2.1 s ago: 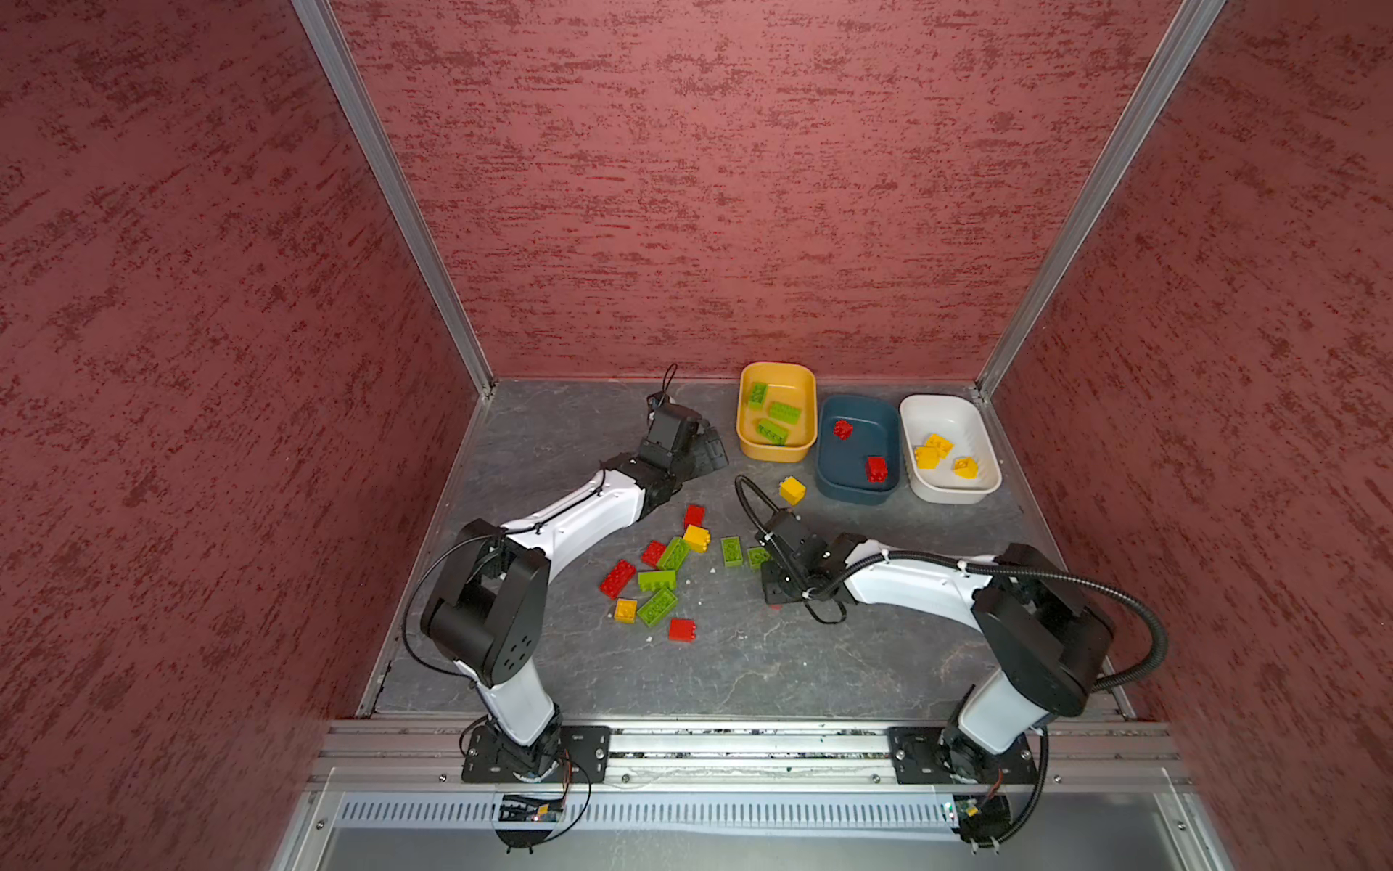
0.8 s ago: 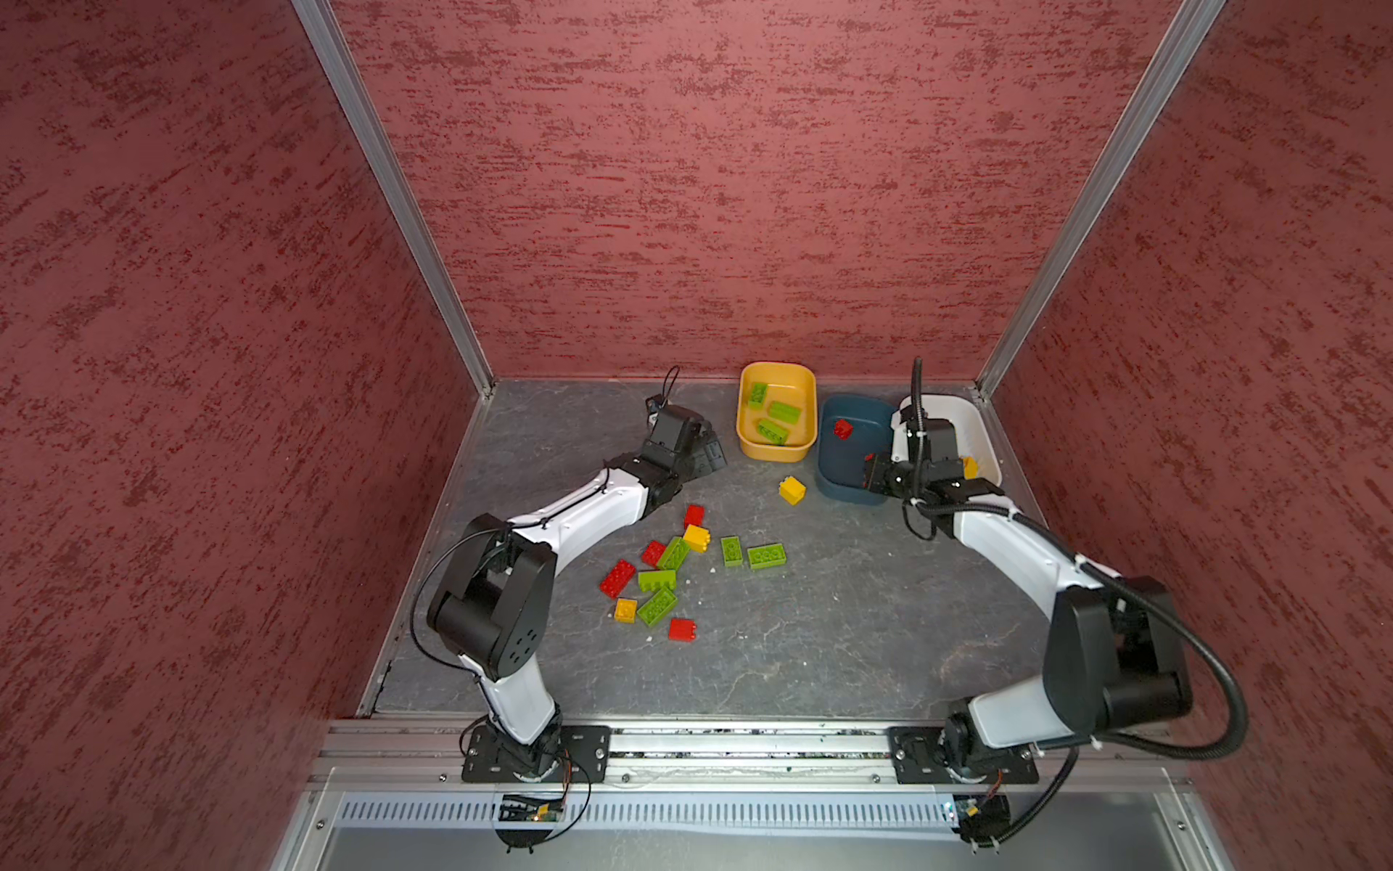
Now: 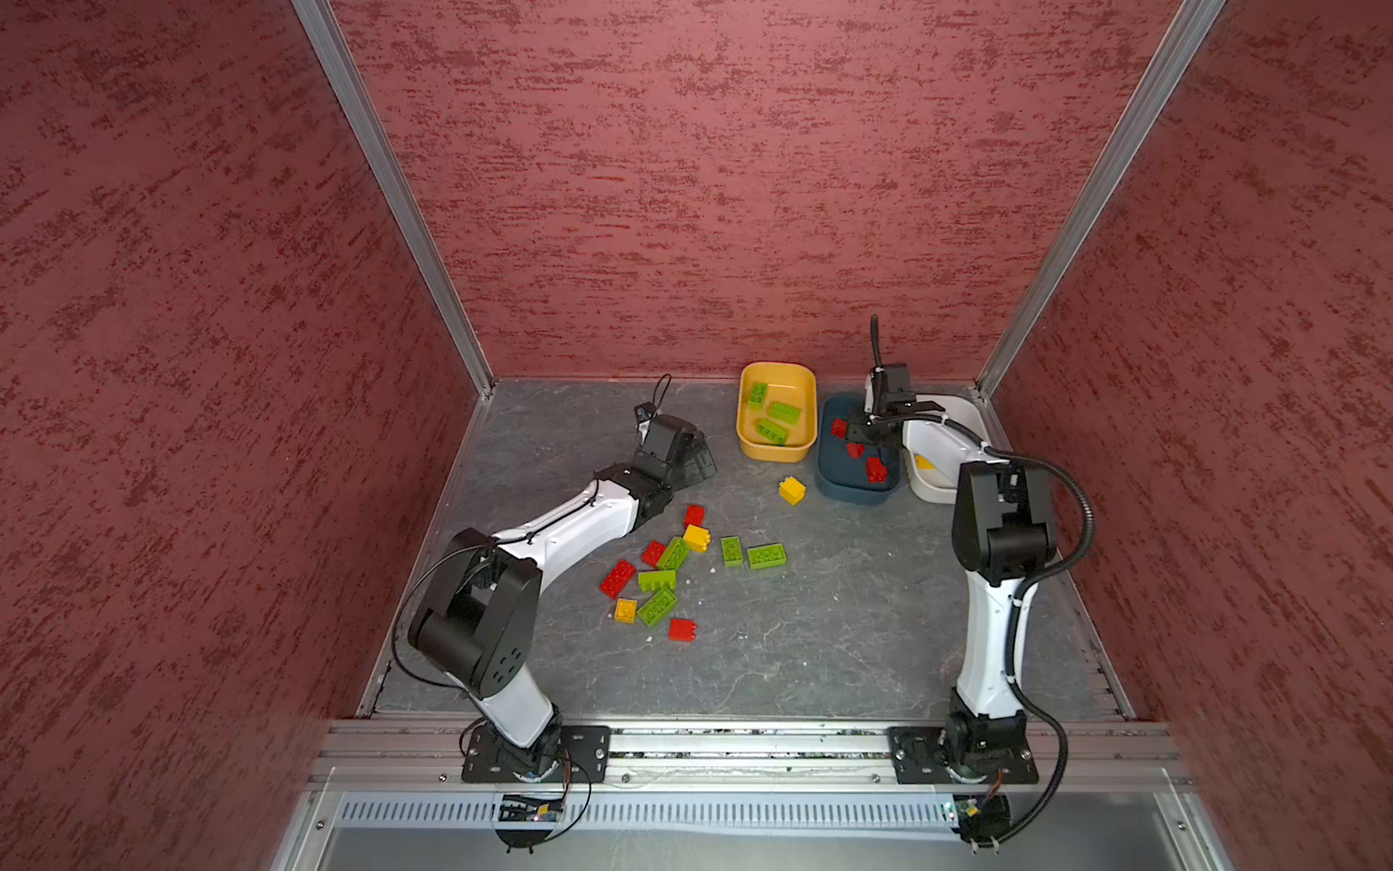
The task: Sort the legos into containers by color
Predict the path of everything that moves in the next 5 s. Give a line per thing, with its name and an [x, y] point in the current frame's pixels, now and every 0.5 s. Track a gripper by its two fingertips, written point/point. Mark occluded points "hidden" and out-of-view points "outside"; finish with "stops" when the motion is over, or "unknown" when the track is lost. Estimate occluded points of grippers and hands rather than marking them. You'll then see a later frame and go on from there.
yellow brick: [792, 490] [792, 490] [792, 490] hidden hidden [851, 438] hidden hidden [943, 476] stops
small red brick: [694, 514] [694, 514] [694, 514] [694, 514] [694, 514] [694, 514] hidden hidden hidden hidden [797, 451]
robot's left gripper: [656, 469]/[703, 452] [650, 472]/[698, 454] [651, 471]/[698, 453] [642, 475]/[688, 455] [639, 477]/[685, 456] [641, 490]/[690, 475] [662, 511]/[711, 509] [675, 518]/[717, 521] [679, 521]/[711, 523] [690, 520]/[706, 522] [749, 490]/[764, 491]
robot's right gripper: [853, 428]/[871, 430] [856, 431]/[893, 435] [791, 477]/[830, 466] [773, 494]/[806, 481] [778, 499]/[801, 489] [793, 479]/[808, 474] [920, 453]/[934, 457] [935, 462]/[951, 467] [930, 460]/[964, 471] [927, 447]/[972, 466] [942, 443]/[987, 467]

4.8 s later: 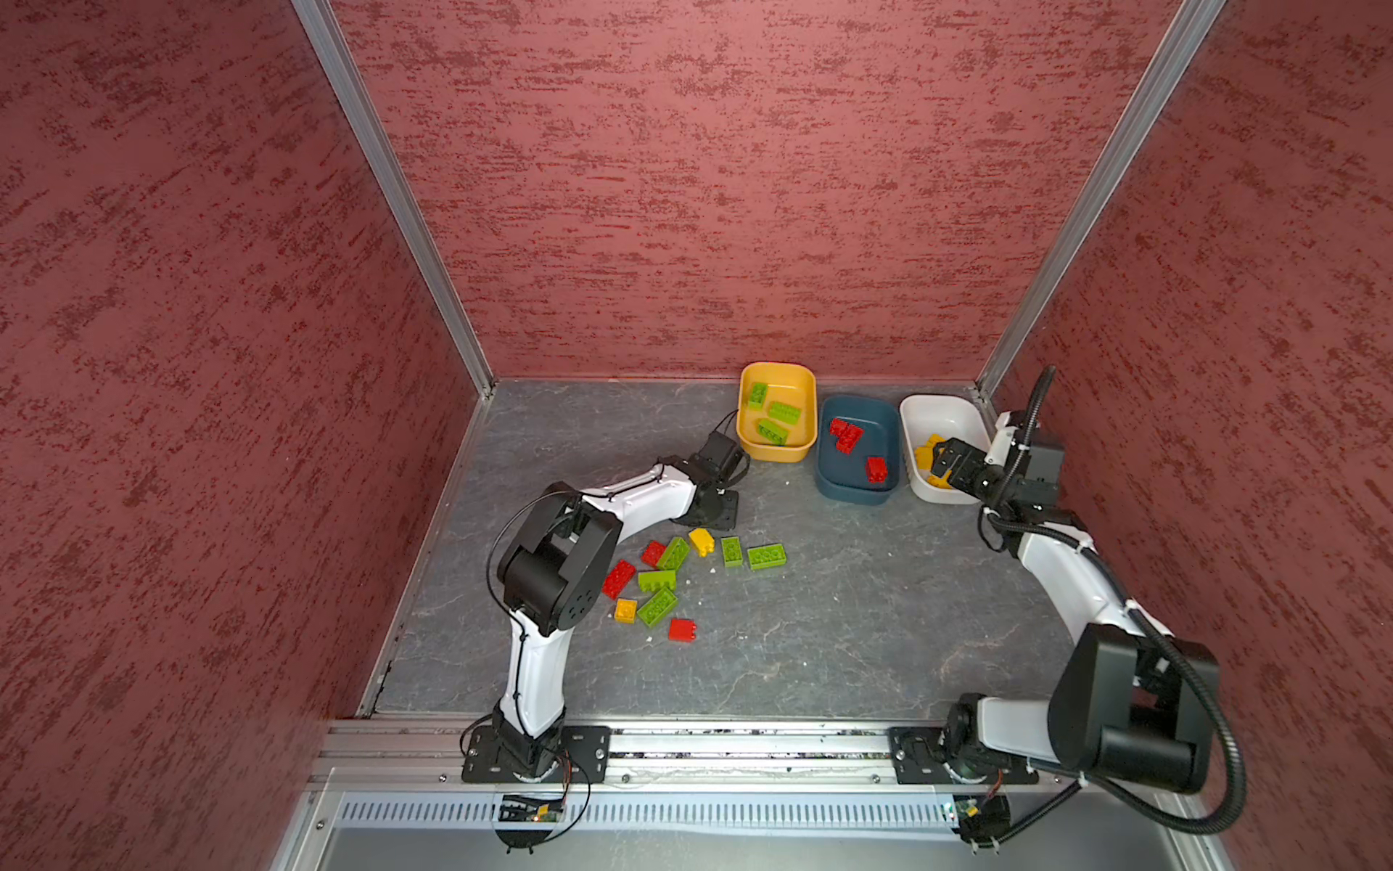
small red brick: hidden [806, 449] [846, 445] [853, 464] [851, 464] hidden [851, 464] [851, 464] [851, 464] hidden hidden
robot's left gripper: [711, 517]/[726, 519] [806, 444]/[820, 444] [837, 438]/[854, 436] [798, 455]/[842, 455] [722, 449]/[770, 446] [653, 458]/[703, 447] [641, 464]/[691, 450] [643, 464]/[691, 450] [648, 466]/[697, 453] [642, 480]/[694, 471] [662, 506]/[716, 505]
robot's right gripper: [938, 447]/[984, 468] [940, 438]/[983, 463] [921, 442]/[965, 463] [896, 452]/[941, 468] [843, 482]/[886, 495] [753, 539]/[801, 536] [746, 559]/[792, 550] [749, 563]/[784, 556] [755, 527]/[786, 520] [773, 443]/[802, 439] [761, 409]/[788, 406]

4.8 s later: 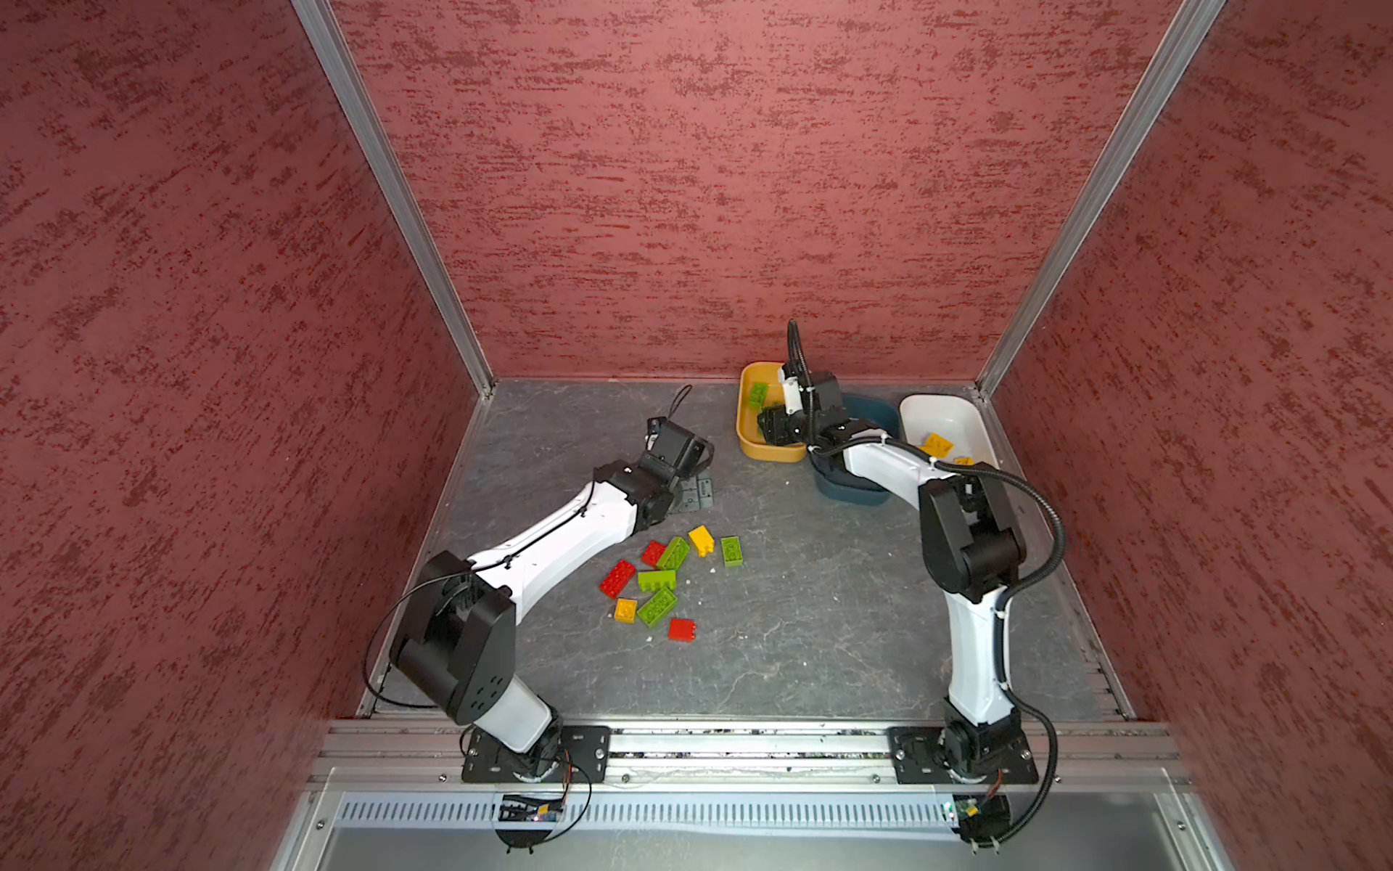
green brick: [731, 551] [731, 551] hidden hidden [736, 553] hidden hidden hidden hidden hidden [766, 422]
robot's left gripper: [646, 493]/[700, 487] [688, 524]/[742, 528] [708, 548]/[749, 553] [717, 553]/[752, 559] [724, 550]/[754, 556] [735, 550]/[753, 554] [750, 489]/[766, 489] [747, 413]/[762, 412] [747, 392]/[771, 398] [742, 393]/[779, 403] [667, 414]/[718, 414]
robot's right gripper: [762, 418]/[789, 413] [764, 386]/[793, 383] [772, 380]/[817, 376] [805, 400]/[853, 402] [829, 421]/[879, 428] [842, 440]/[895, 446] [845, 444]/[897, 450] [849, 445]/[901, 452] [844, 456]/[895, 461] [819, 480]/[866, 479] [749, 545]/[785, 527]

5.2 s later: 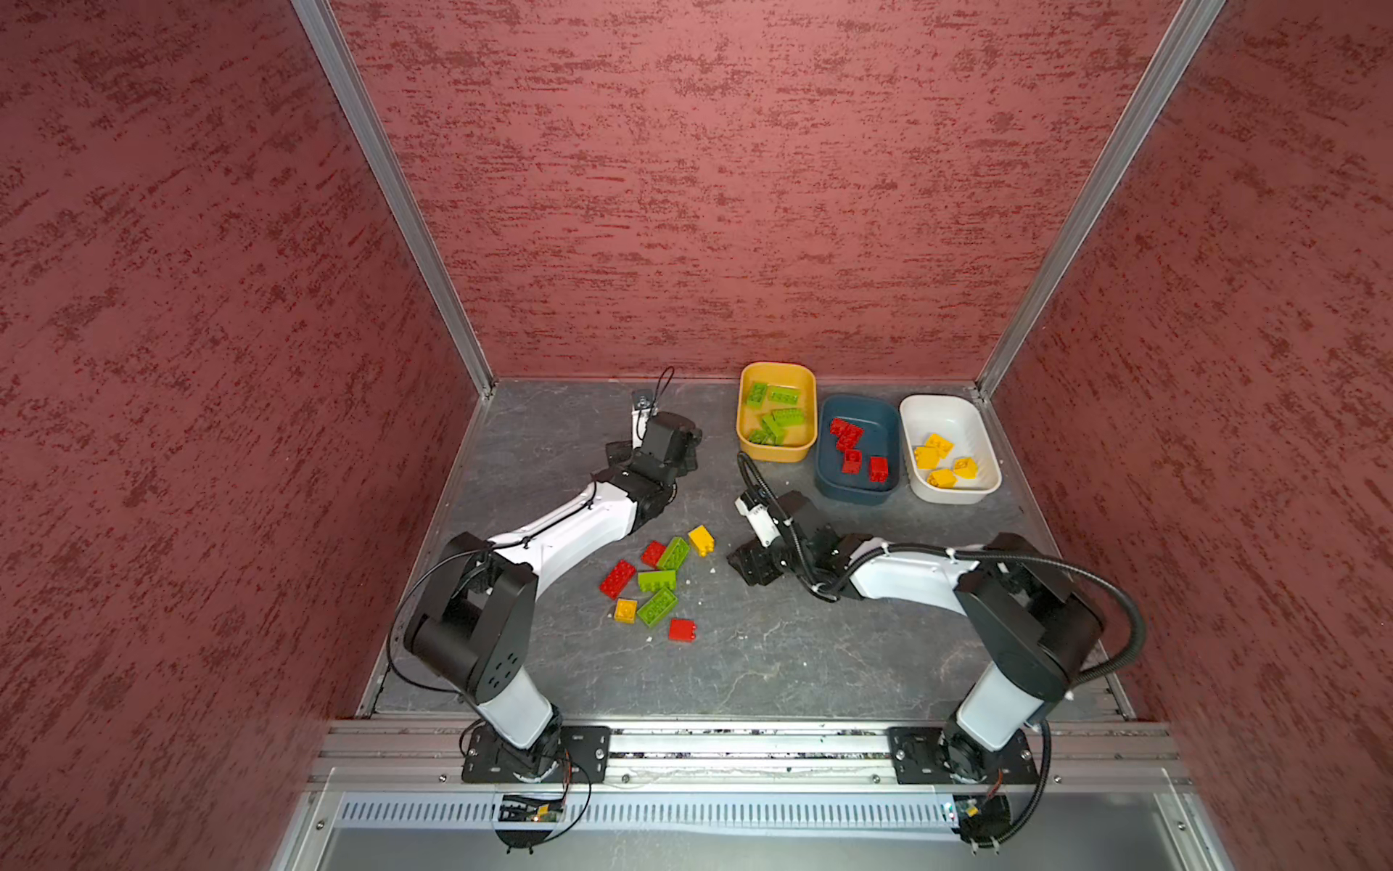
yellow brick: [701, 540] [700, 539] [702, 533] [741, 507] [856, 446] [923, 444] [939, 439] [923, 422] stops
long red brick: [618, 577] [618, 577] [618, 577] [618, 577] [618, 577] [618, 577] [619, 580] [623, 581] hidden hidden [795, 446]
robot's left gripper: [624, 445]/[676, 437] [589, 477]/[639, 460] [590, 484]/[640, 467] [587, 497]/[638, 483] [568, 554]/[618, 540] [584, 580]/[626, 573] [598, 586]/[639, 581] [613, 589]/[644, 587] [616, 573]/[633, 573] [666, 494]/[684, 493] [804, 460]/[819, 462]
robot's right gripper: [729, 559]/[756, 542] [692, 558]/[713, 539] [694, 547]/[706, 537] [729, 518]/[743, 509] [864, 442]/[880, 442] [916, 450]/[931, 454] [939, 437]/[953, 442] [920, 420]/[945, 432] [924, 416]/[964, 435] [937, 416]/[977, 439] [931, 431]/[967, 457]

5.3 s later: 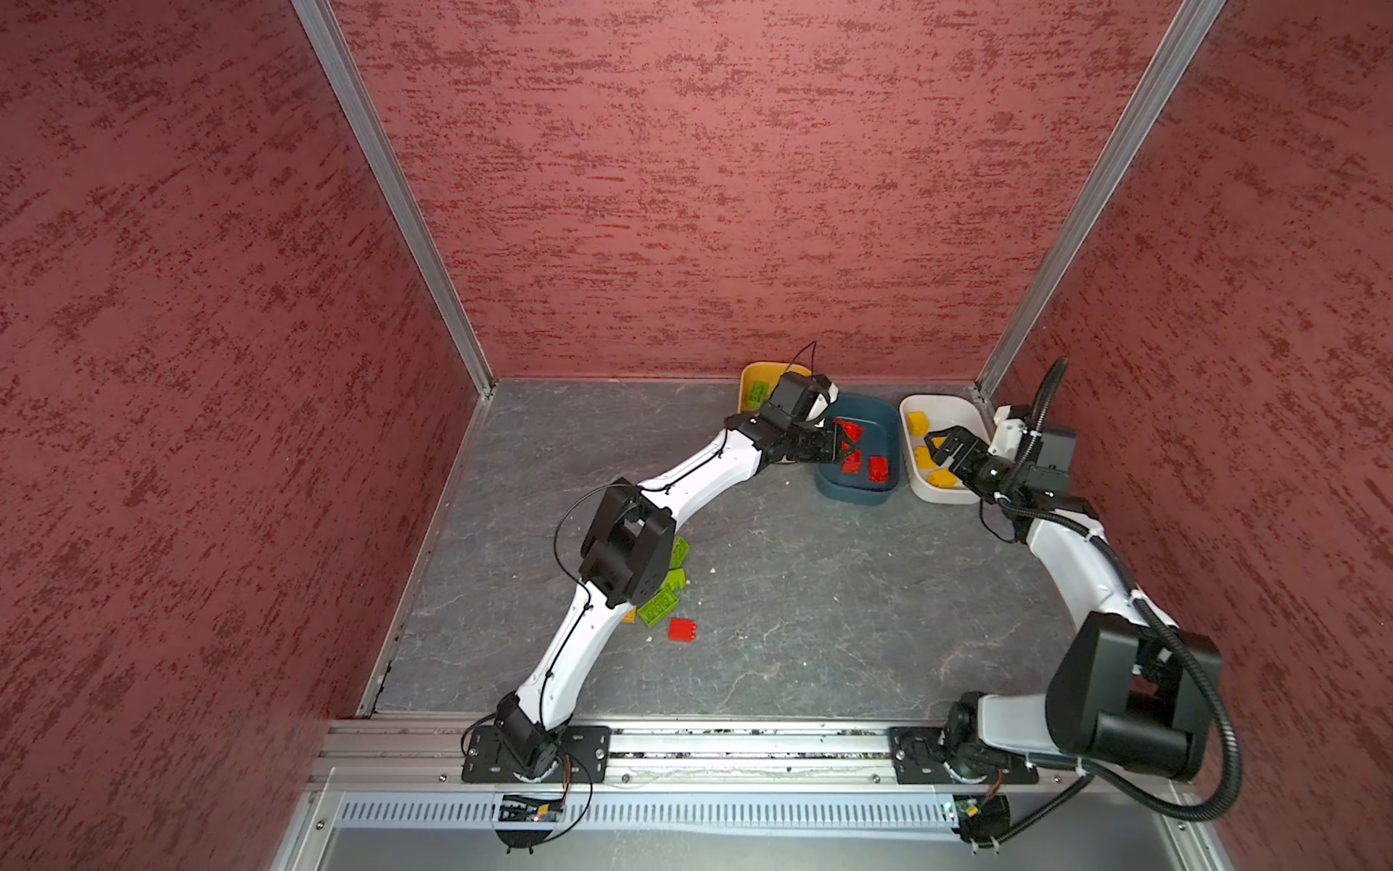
long red brick: [844, 435] [844, 435] [838, 451] [834, 464] stops
long green brick: [675, 553] hidden hidden [675, 553] [675, 553] [675, 554] [678, 555] [722, 500] [762, 431] stops
robot's left gripper: [840, 448]/[854, 448] [835, 440]/[852, 439] [812, 433]/[857, 429] [724, 463]/[774, 460] [660, 529]/[700, 538] [667, 543]/[695, 551] [676, 548]/[690, 552] [715, 495]/[726, 495] [760, 404]/[771, 403] [747, 384]/[773, 387] [724, 389]/[772, 391]
robot's right gripper: [928, 436]/[963, 463] [926, 443]/[962, 469] [927, 444]/[962, 470] [889, 466]/[926, 480] [899, 447]/[941, 465] [908, 449]/[954, 466] [908, 447]/[955, 464] [881, 451]/[926, 459] [833, 469]/[874, 466] [820, 475]/[861, 469] [775, 508]/[811, 486]

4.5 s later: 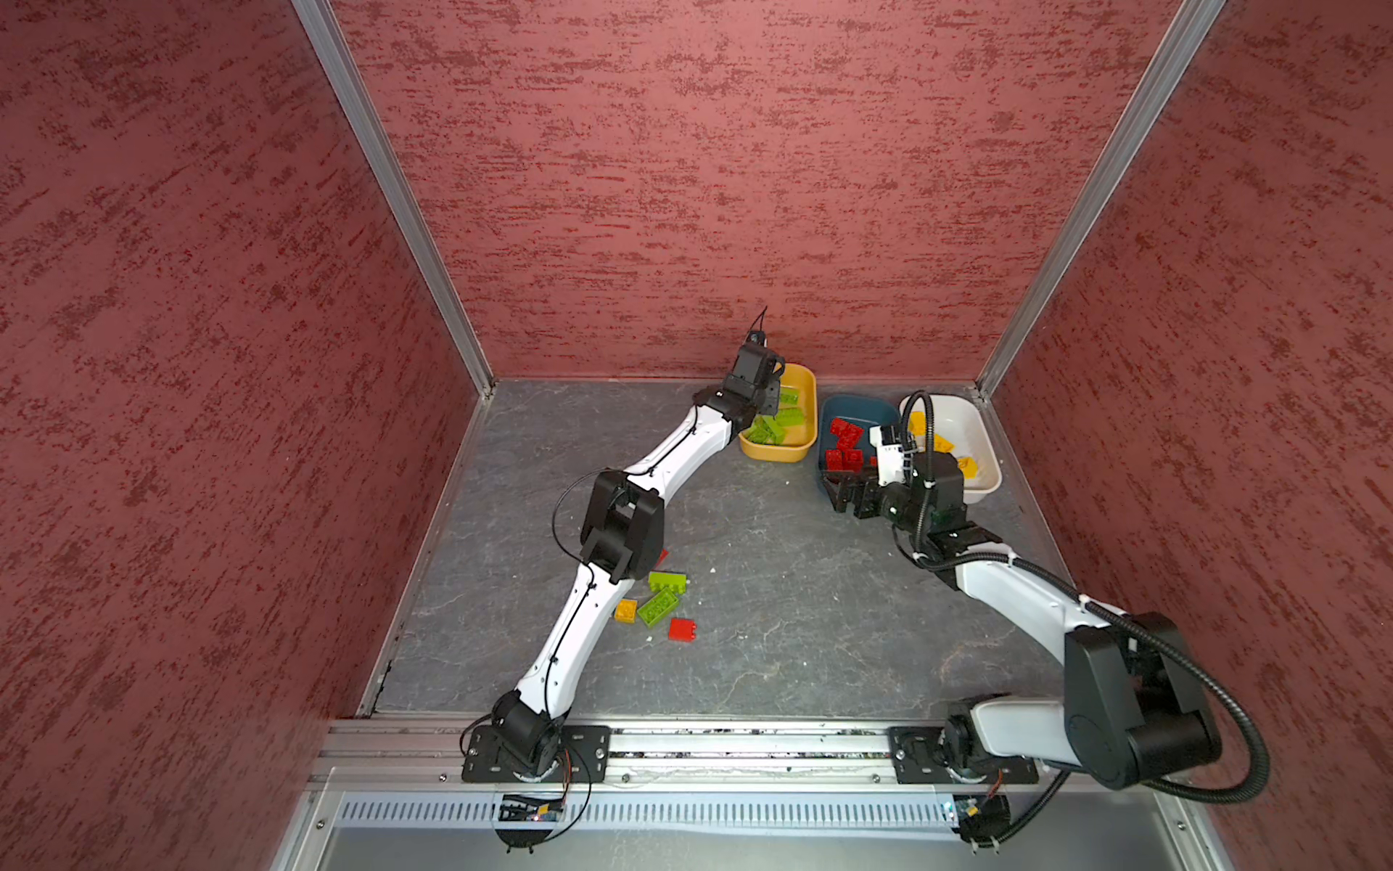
small red brick: [681, 629] [681, 629] [681, 629] [681, 629] [683, 626] [744, 504] [838, 448] [856, 452] stops
robot's left gripper: [747, 384]/[773, 387] [724, 389]/[772, 391] [631, 462]/[679, 445] [576, 510]/[622, 482] [576, 525]/[622, 496] [588, 513]/[634, 485] [599, 514]/[645, 488] [620, 548]/[671, 531] [623, 563]/[674, 546] [634, 561]/[672, 547] [657, 560]/[700, 551]
robot's right gripper: [820, 475]/[861, 469] [775, 508]/[811, 486] [700, 599]/[709, 559] [687, 657]/[682, 619] [683, 634]/[682, 615] [734, 517]/[742, 502] [849, 434]/[863, 433] [869, 426]/[891, 424] [849, 423]/[895, 419] [865, 435]/[916, 437] [869, 430]/[920, 436]

